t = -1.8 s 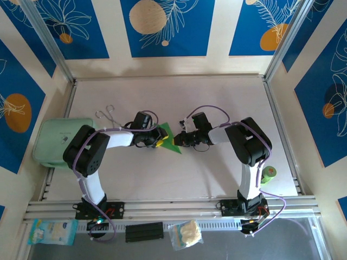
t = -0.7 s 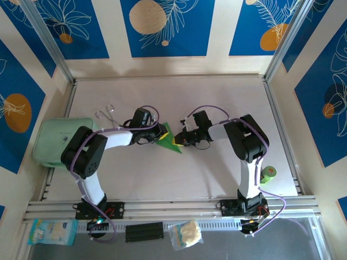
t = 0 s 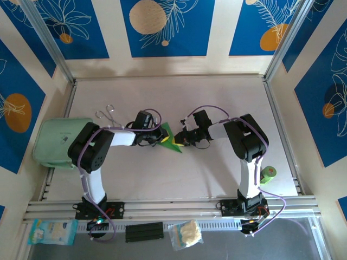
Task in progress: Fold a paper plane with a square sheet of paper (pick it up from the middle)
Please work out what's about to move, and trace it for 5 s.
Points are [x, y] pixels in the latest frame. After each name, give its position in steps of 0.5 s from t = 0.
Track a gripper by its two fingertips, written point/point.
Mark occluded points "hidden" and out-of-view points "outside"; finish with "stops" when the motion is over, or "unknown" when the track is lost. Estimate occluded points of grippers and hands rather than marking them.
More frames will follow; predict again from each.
robot's right gripper: [173, 143]/[174, 143] [174, 143]/[174, 143] [174, 143]/[174, 143] [173, 143]/[174, 143] [174, 143]/[176, 144] [177, 146]/[178, 147] [178, 147]/[179, 148] [180, 143]/[182, 144] [172, 143]/[174, 144] [174, 145]/[175, 145] [175, 145]/[176, 145]

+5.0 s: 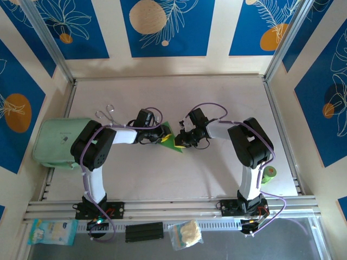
robot's right gripper: [175, 145]/[176, 145] [176, 145]/[177, 145] [177, 145]/[178, 145] [178, 146]/[179, 146] [178, 146]/[179, 146] [178, 145]/[179, 145] [178, 146]/[179, 147] [179, 148]/[180, 148] [180, 149]/[181, 149] [185, 154]/[186, 154] [175, 141]/[176, 141]

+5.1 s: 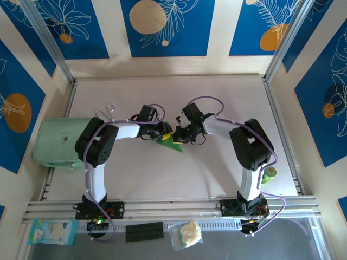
robot's left gripper: [169, 135]/[172, 132] [170, 134]/[172, 131] [166, 129]/[169, 127] [167, 129]/[170, 127] [161, 126]/[165, 125] [168, 130]/[170, 129] [172, 139]/[173, 139] [171, 139]/[172, 138] [160, 131]/[161, 131] [150, 124]/[151, 123] [168, 132]/[169, 131]
robot's right gripper: [175, 141]/[175, 141] [176, 143]/[176, 143] [178, 144]/[178, 144] stops

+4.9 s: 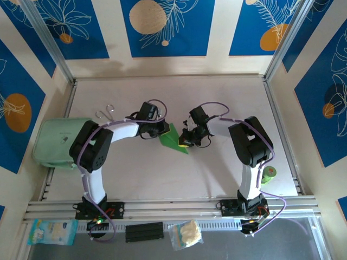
green folded paper: [171, 138] [171, 139] [171, 139] [171, 138] [171, 138] [170, 138] [170, 138] [170, 138] [169, 137] [169, 137] [170, 130]
robot's left gripper: [168, 130]/[169, 130] [167, 134]/[168, 134] [166, 134]/[167, 134] [166, 134]/[167, 134] [166, 134]/[166, 134] [166, 132]/[168, 131] [156, 128]/[163, 123] [156, 132]/[163, 126] [156, 132]/[163, 125] [156, 132]/[164, 125] [159, 130]/[165, 123]
robot's right gripper: [181, 145]/[181, 145] [180, 145]/[180, 145] [172, 142]/[172, 142] [177, 144]/[177, 144] [187, 150]/[187, 150] [190, 146]/[191, 147] [175, 135]/[179, 136] [175, 133]/[178, 134] [175, 134]/[179, 135] [174, 133]/[175, 133] [175, 125]/[175, 125]

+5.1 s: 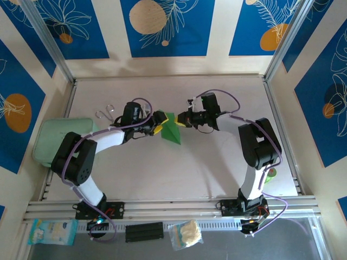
green folded paper: [170, 128] [168, 121] [163, 119] [159, 118] [154, 116] [152, 119] [149, 122] [151, 125] [153, 127] [155, 129] [162, 129]
robot's left gripper: [162, 127]/[167, 119] [169, 120]/[173, 115] [171, 117]/[172, 115] [171, 116]/[171, 115] [158, 112]/[159, 112] [149, 117]/[150, 117] [151, 124]/[153, 125] [153, 126]/[158, 129] [168, 135]/[174, 136] [151, 131]/[157, 130] [155, 131]/[160, 130]
robot's right gripper: [175, 121]/[175, 121] [175, 115]/[175, 115] [176, 114]/[176, 114] [178, 114]/[180, 118] [192, 112]/[199, 117] [201, 107]/[216, 113] [205, 109]/[220, 116] [204, 111]/[218, 118] [202, 111]/[216, 118] [194, 113]/[207, 120] [192, 115]/[205, 122]

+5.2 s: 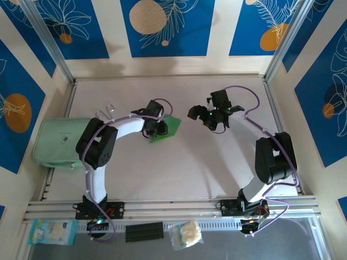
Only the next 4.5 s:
green folded paper: [166, 129] [175, 136] [175, 136] [173, 137] [176, 136] stops
robot's left gripper: [161, 133]/[166, 133] [170, 139]/[174, 139] [166, 141]/[167, 141] [163, 144]/[164, 143] [166, 145]/[168, 144] [168, 143]/[170, 142] stops
robot's right gripper: [190, 117]/[203, 124] [182, 129]/[187, 132] [180, 131]/[185, 134] [183, 128]/[188, 132] [182, 138]/[188, 144] [182, 140]/[188, 145] [182, 140]/[188, 145] [184, 139]/[190, 145] [183, 139]/[188, 144] [182, 140]/[187, 145]

